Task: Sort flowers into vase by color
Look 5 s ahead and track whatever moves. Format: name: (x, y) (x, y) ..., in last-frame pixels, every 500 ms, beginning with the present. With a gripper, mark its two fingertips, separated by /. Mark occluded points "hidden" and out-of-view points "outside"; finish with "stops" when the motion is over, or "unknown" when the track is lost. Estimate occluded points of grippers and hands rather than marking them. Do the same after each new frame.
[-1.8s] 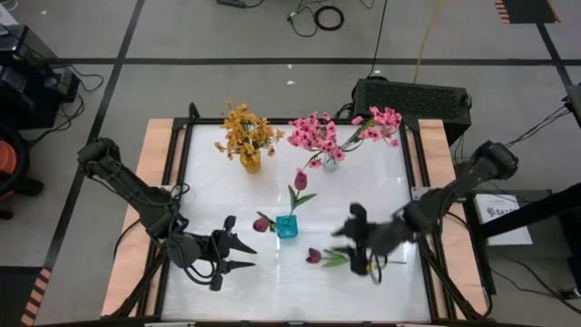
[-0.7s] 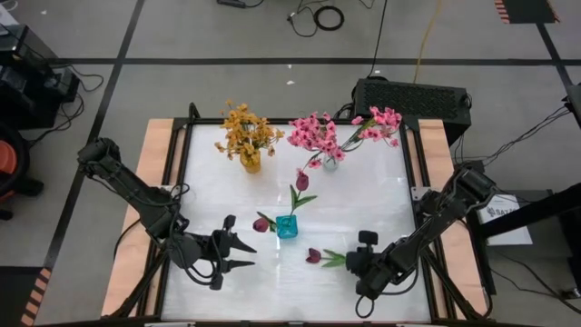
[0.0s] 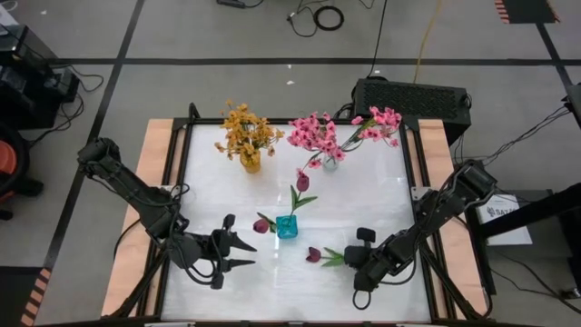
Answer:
dark purple tulip: (345, 259) (340, 275) (327, 264) (305, 262) (300, 262) (300, 262) (300, 262) (300, 262) (297, 268) (301, 278) (316, 271)
robot's left gripper: (257, 251)/(255, 262) (257, 251)/(255, 262) (262, 248)/(260, 259) (270, 250)/(268, 262) (269, 251)/(267, 263) (268, 252)/(267, 263) (268, 251)/(267, 263) (268, 252)/(267, 263) (268, 252)/(267, 263) (255, 263)/(252, 276) (244, 260)/(242, 273)
robot's right gripper: (351, 262)/(351, 261) (346, 279)/(346, 279) (334, 265)/(334, 265) (312, 250)/(312, 250) (317, 266)/(317, 264) (311, 271)/(313, 263) (309, 268)/(310, 261) (308, 265)/(308, 262) (306, 271)/(306, 270) (312, 280)/(312, 280) (326, 275)/(326, 275)

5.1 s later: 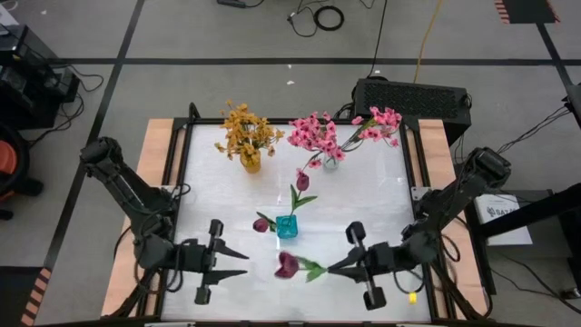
dark purple tulip: (319, 269) (330, 244) (290, 274) (277, 277) (270, 274) (271, 276) (270, 272) (281, 263) (290, 255) (289, 242) (294, 236)
robot's left gripper: (248, 259)/(246, 272) (277, 256)/(276, 269) (297, 266)/(297, 279) (299, 261)/(297, 285) (301, 264)/(298, 288) (302, 269)/(301, 280) (302, 274)/(302, 275) (295, 271)/(295, 271) (299, 261)/(299, 262) (298, 260)/(298, 260) (282, 250)/(283, 268)
robot's right gripper: (328, 270)/(328, 270) (331, 246)/(331, 246) (297, 273)/(297, 273) (287, 277)/(287, 277) (282, 273)/(282, 273) (282, 274)/(282, 274) (283, 274)/(283, 272) (296, 277)/(296, 258) (288, 257)/(290, 239) (288, 250)/(288, 249) (293, 244)/(293, 244)

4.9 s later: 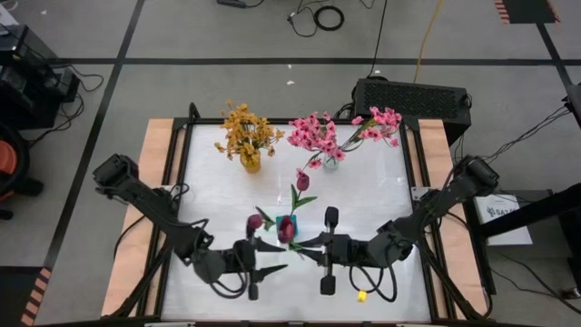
dark purple tulip: (291, 242) (307, 214) (309, 212) (308, 214) (308, 216) (299, 222) (293, 225) (292, 223) (289, 224) (285, 223) (291, 230)
dark purple tulip: (264, 221) (257, 227) (257, 231) (259, 232) (261, 232) (261, 232) (260, 230) (259, 225) (262, 223) (266, 217) (267, 223)
robot's left gripper: (287, 252)/(288, 265) (266, 257)/(266, 279) (277, 267)/(273, 288) (262, 261)/(259, 281) (244, 250)/(244, 270) stops
robot's right gripper: (291, 246)/(291, 246) (300, 223)/(300, 223) (300, 221)/(300, 221) (300, 222)/(300, 222) (295, 218)/(295, 218) (287, 220)/(287, 220) (285, 222)/(285, 222) (284, 220)/(285, 220) (285, 223)/(285, 223) (282, 223)/(282, 222) (285, 234)/(285, 226)

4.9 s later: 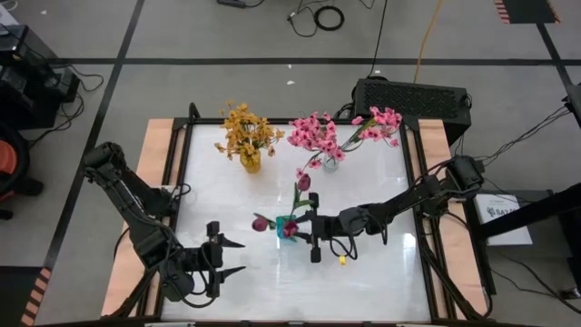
robot's left gripper: (245, 247)/(245, 267) (244, 244)/(245, 264) (240, 225)/(244, 241) (237, 210)/(237, 213) (244, 207)/(244, 208) (241, 209)/(241, 209) (238, 211)/(238, 211) (238, 206)/(238, 206) (235, 204)/(235, 204) (230, 201)/(230, 201) (229, 200)/(229, 200)
robot's right gripper: (284, 231)/(284, 225) (297, 242)/(296, 230) (334, 239)/(333, 226) (356, 219)/(356, 219) (359, 221)/(359, 221) (359, 222)/(359, 222) (359, 222)/(359, 222) (360, 221)/(360, 221) (365, 215)/(365, 215) (370, 212)/(370, 212) (368, 205)/(368, 205)

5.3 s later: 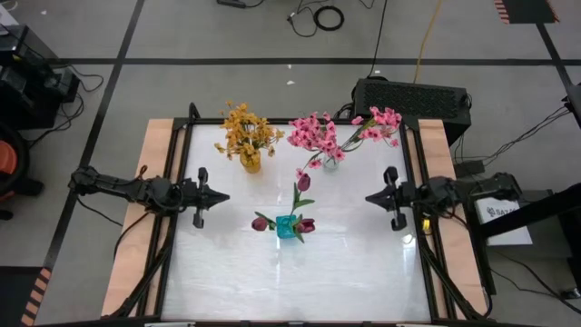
robot's left gripper: (229, 199)/(229, 199) (230, 197)/(230, 197) (230, 191)/(230, 191) (231, 188)/(231, 188) (231, 193)/(231, 193) (228, 186)/(228, 186) stops

